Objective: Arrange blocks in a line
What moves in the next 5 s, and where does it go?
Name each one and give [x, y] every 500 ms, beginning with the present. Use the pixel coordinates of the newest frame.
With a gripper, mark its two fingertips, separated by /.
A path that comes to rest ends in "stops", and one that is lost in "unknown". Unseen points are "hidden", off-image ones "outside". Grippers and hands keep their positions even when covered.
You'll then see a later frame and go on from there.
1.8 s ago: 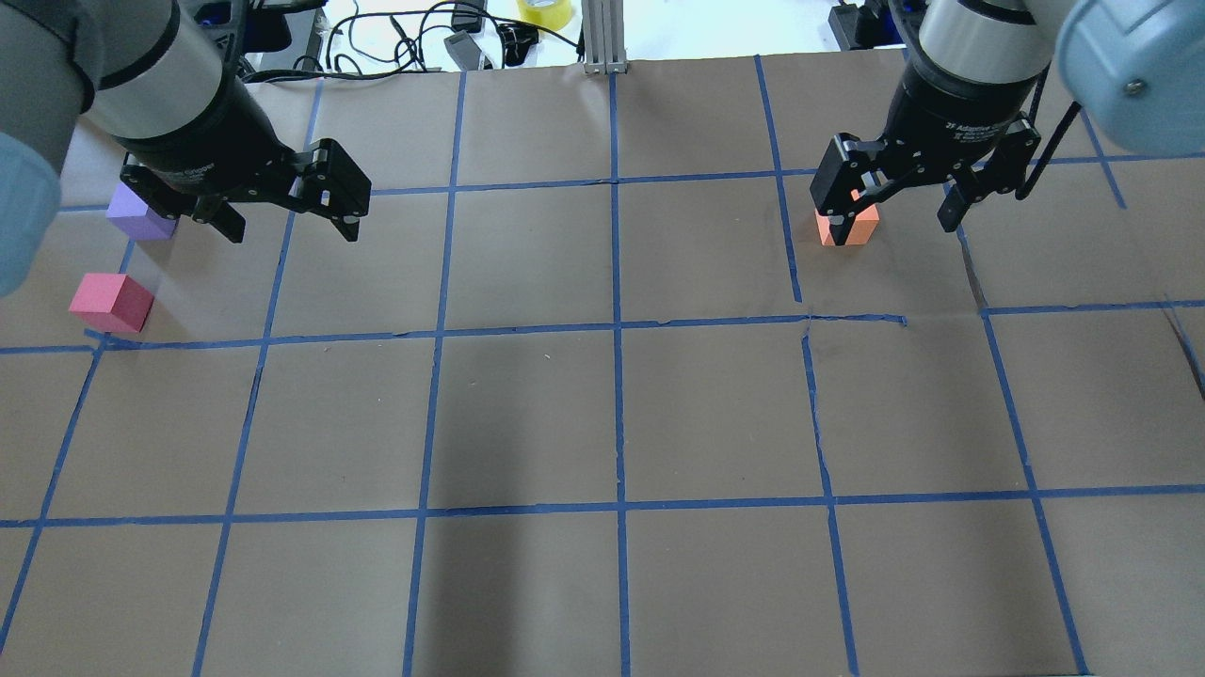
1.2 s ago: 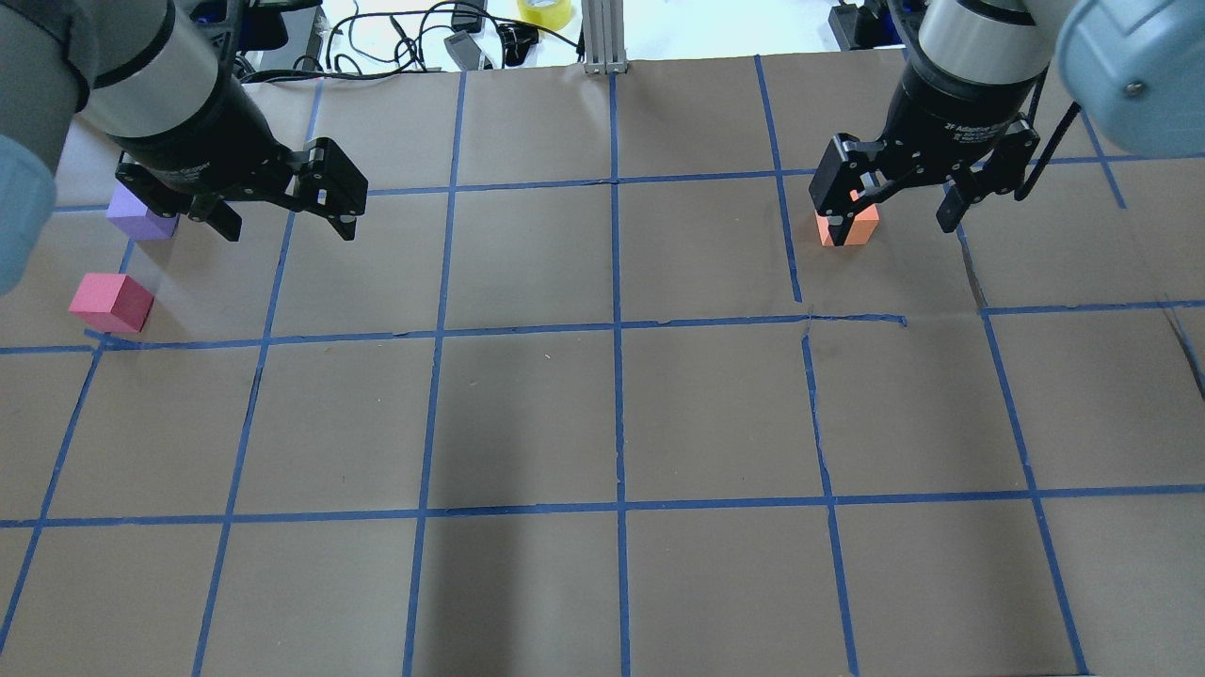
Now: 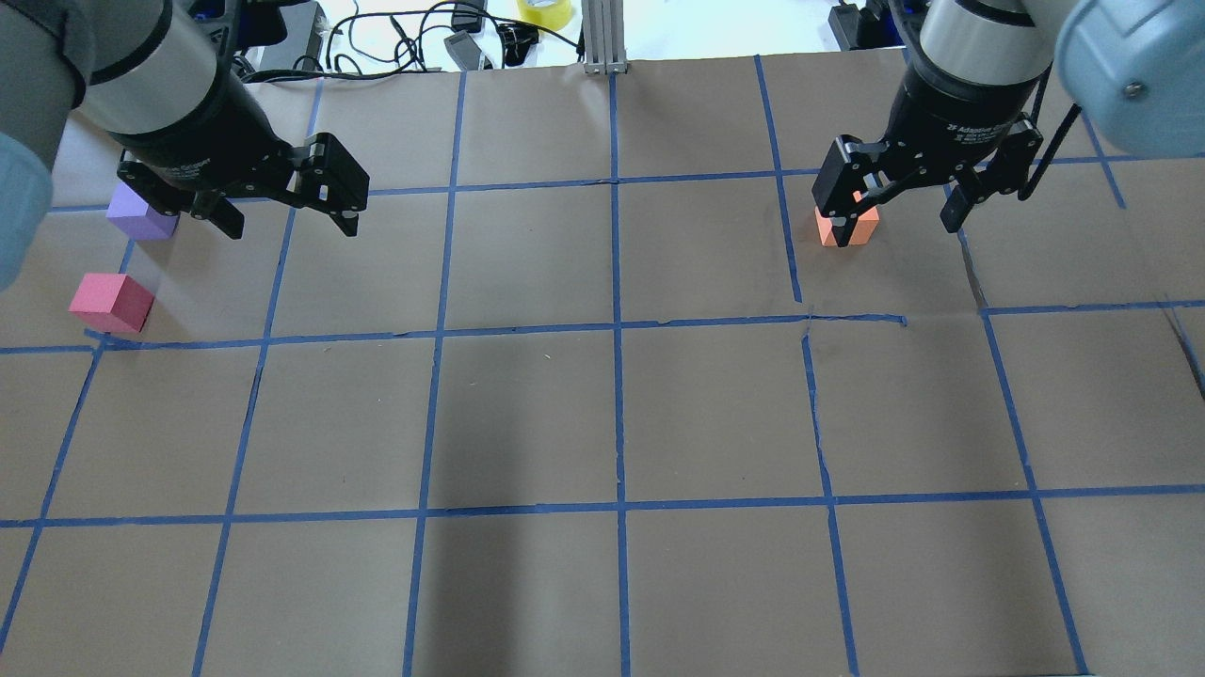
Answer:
robot's right gripper: [843, 236]/[943, 224] [845, 231]/[943, 220] [844, 232]/[939, 217] [864, 207]/[950, 187] [906, 180]/[989, 172] [876, 164]/[949, 161] [820, 187]/[885, 180] [812, 199]/[874, 192] [817, 201]/[880, 194] [815, 220]/[874, 213] [824, 217]/[863, 213]

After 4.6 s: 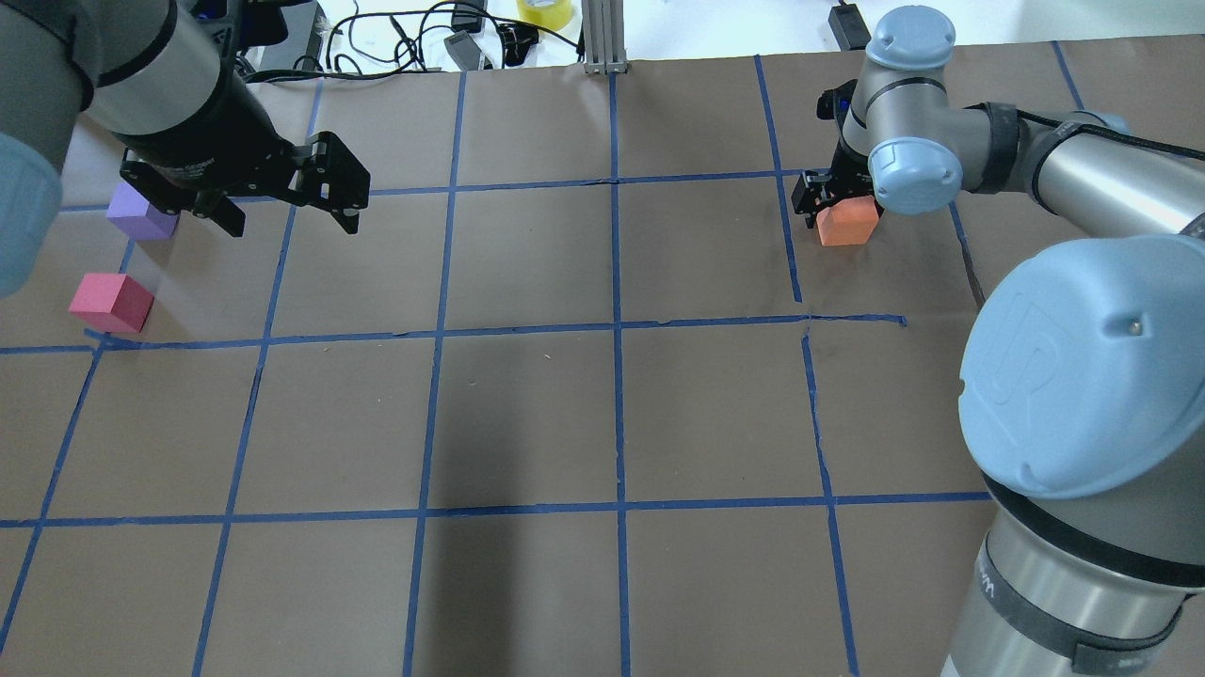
orange block: [847, 214] [847, 214] [766, 200] [669, 210] [605, 237] [575, 251] stops
robot's left gripper: [244, 225]/[349, 222] [238, 224]/[344, 220] [236, 223]/[343, 220] [233, 224]/[340, 221] [227, 223]/[335, 219] [229, 222]/[336, 217] [230, 223]/[337, 219] [241, 216]/[345, 211] [344, 175]/[429, 168] [464, 216]/[536, 209] [535, 244]/[601, 239]
robot's right gripper: [815, 221]/[873, 214] [824, 215]/[863, 211] [747, 200]/[788, 200] [626, 214]/[666, 217] [569, 238]/[609, 240] [559, 250]/[599, 252] [547, 236]/[608, 242] [615, 187]/[687, 193] [763, 149]/[851, 147] [838, 145]/[933, 141] [846, 184]/[945, 180]

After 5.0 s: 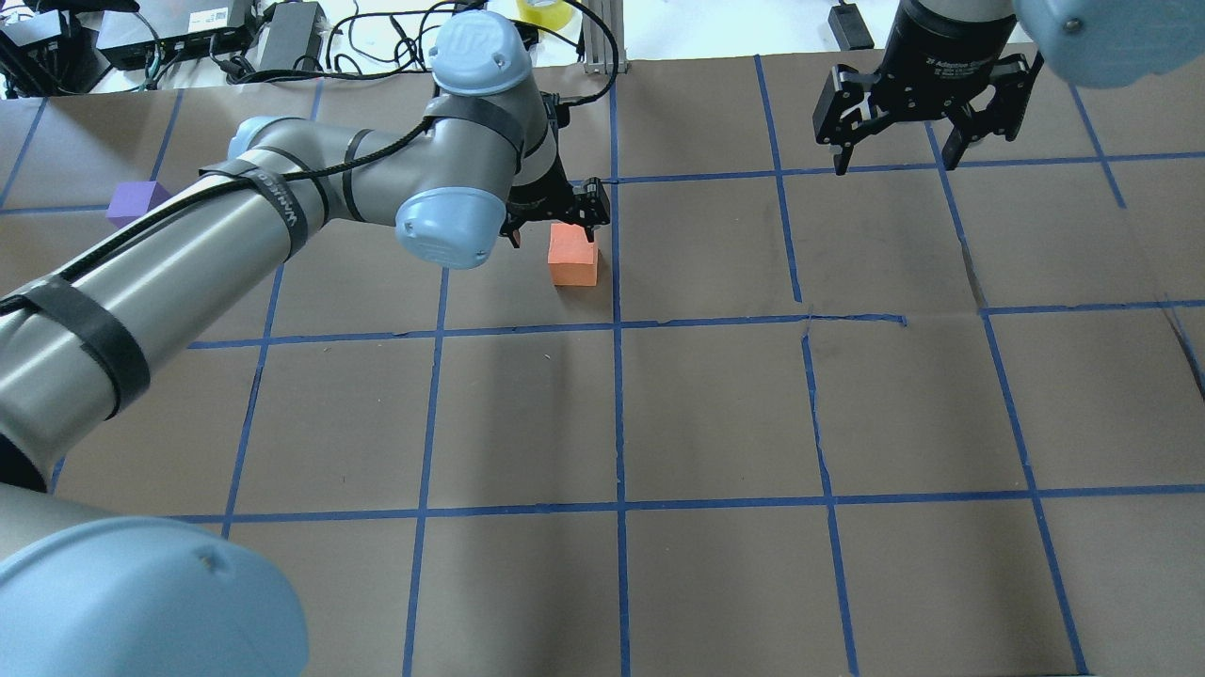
orange block: [572, 254] [572, 254] [572, 254] [572, 251] [523, 228] [385, 211] [222, 218] [130, 227] [86, 233] [98, 240] [106, 243]
robot's left gripper: [534, 243]/[600, 238] [541, 242]/[604, 243] [541, 248]/[603, 249] [552, 248]/[594, 248] [505, 218]/[542, 216] [363, 205]/[403, 201] [202, 210]/[243, 206] [105, 224]/[145, 220] [64, 229]/[102, 225] [78, 234]/[114, 231] [87, 238]/[122, 236]
robot's right gripper: [846, 182]/[945, 178] [848, 207]/[949, 204] stops

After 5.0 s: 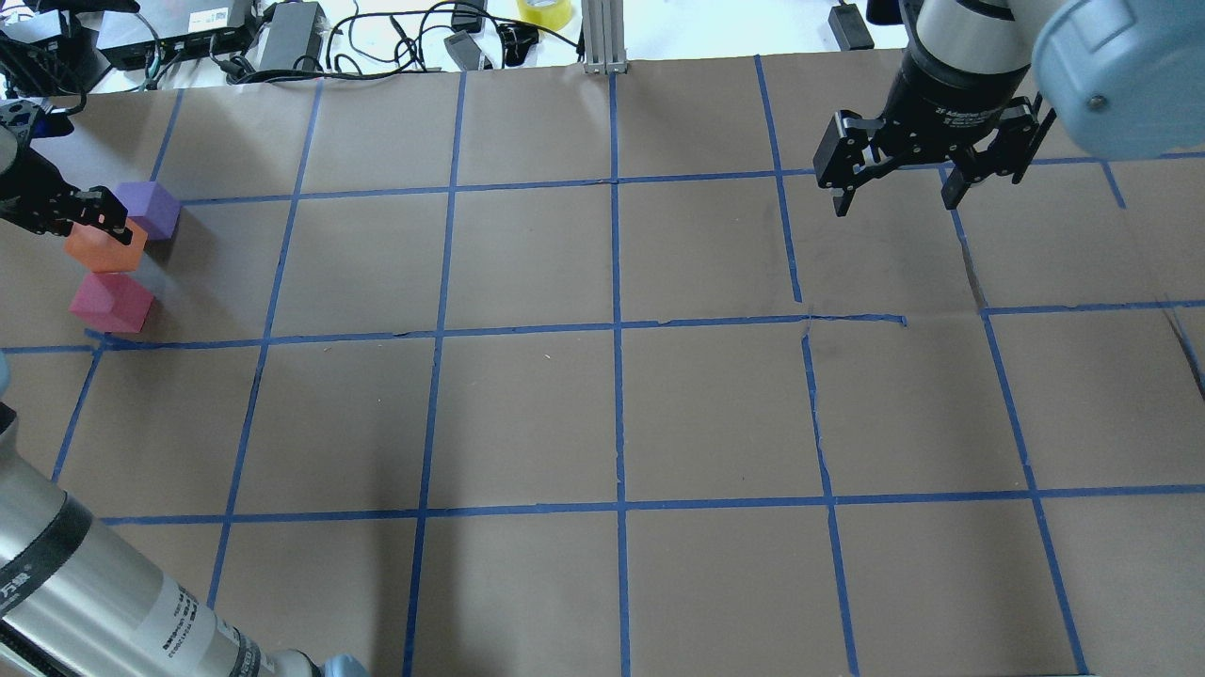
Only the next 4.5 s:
orange block: [105, 243] [109, 243] [115, 247] [123, 254] stops
robot's left gripper: [87, 238]/[122, 236] [91, 238]/[125, 237] [94, 241]/[129, 240] [101, 247]/[135, 247] [112, 254]/[145, 254] [112, 258]/[148, 258] [80, 229]/[140, 232] [21, 168]/[94, 176] [20, 139]/[109, 147] [180, 159]/[277, 157]

